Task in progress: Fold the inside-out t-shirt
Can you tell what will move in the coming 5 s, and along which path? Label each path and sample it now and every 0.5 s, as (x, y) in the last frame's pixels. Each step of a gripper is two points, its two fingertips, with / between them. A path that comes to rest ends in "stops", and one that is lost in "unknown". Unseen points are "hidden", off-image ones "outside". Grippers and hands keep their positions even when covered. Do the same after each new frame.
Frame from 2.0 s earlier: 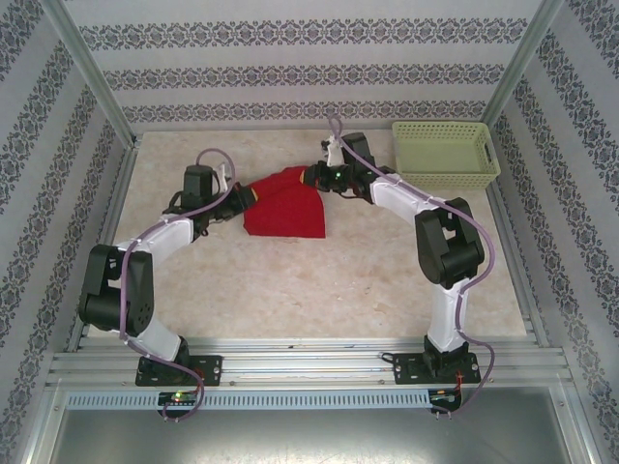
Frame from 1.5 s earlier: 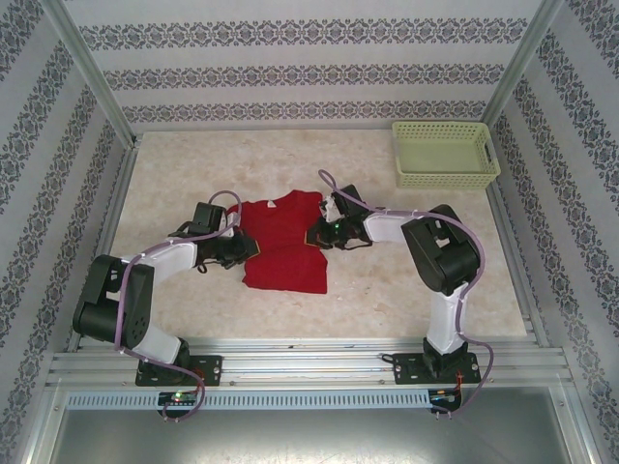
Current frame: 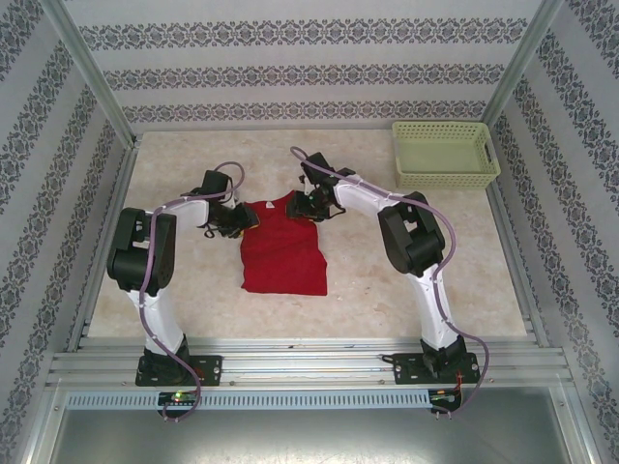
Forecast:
red t-shirt: (283, 246) (281, 239) (278, 236) (277, 248) (277, 243) (277, 238) (278, 239) (278, 239) (278, 235) (276, 184) (283, 252)
robot's left gripper: (250, 229)/(256, 225) (251, 210)/(251, 209) (248, 206)/(248, 206) (250, 243)/(250, 242) (246, 221)/(246, 221) (242, 212)/(251, 209) (233, 221)/(251, 213) (251, 233)/(262, 227) (254, 212)/(255, 212) (252, 189)/(252, 188) (261, 266)/(263, 265)
robot's right gripper: (292, 215)/(305, 218) (301, 207)/(301, 207) (303, 205)/(303, 205) (302, 230)/(302, 230) (299, 208)/(299, 208) (295, 198)/(306, 200) (301, 208)/(321, 211) (287, 217)/(302, 221) (293, 207)/(294, 207) (291, 176)/(292, 176) (301, 250)/(303, 250)

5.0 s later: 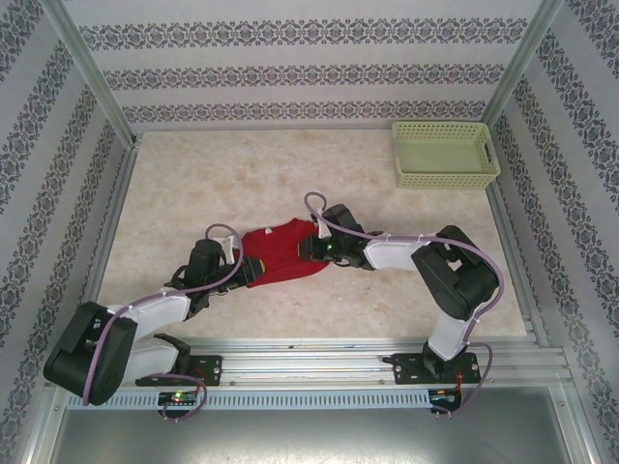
red t-shirt: (283, 252) (284, 253) (284, 253) (284, 251) (283, 251) (281, 253) (280, 253) (288, 227) (303, 177) (309, 165) (310, 164)
robot's left gripper: (261, 266)/(263, 266) (227, 264)/(248, 255) (244, 247)/(253, 241) (250, 223)/(251, 222) (223, 237)/(242, 230) (238, 275)/(245, 273) (225, 264)/(240, 259) (186, 253)/(213, 245) (187, 255)/(214, 248) (187, 247)/(222, 240) (164, 235)/(200, 230)
robot's right gripper: (301, 250)/(303, 250) (310, 239)/(329, 242) (301, 221)/(320, 225) (307, 218)/(307, 218) (310, 216)/(327, 216) (310, 260)/(320, 259) (305, 259)/(330, 252) (275, 252)/(304, 245) (296, 179)/(321, 177) (307, 165)/(334, 163) (349, 181)/(383, 178)

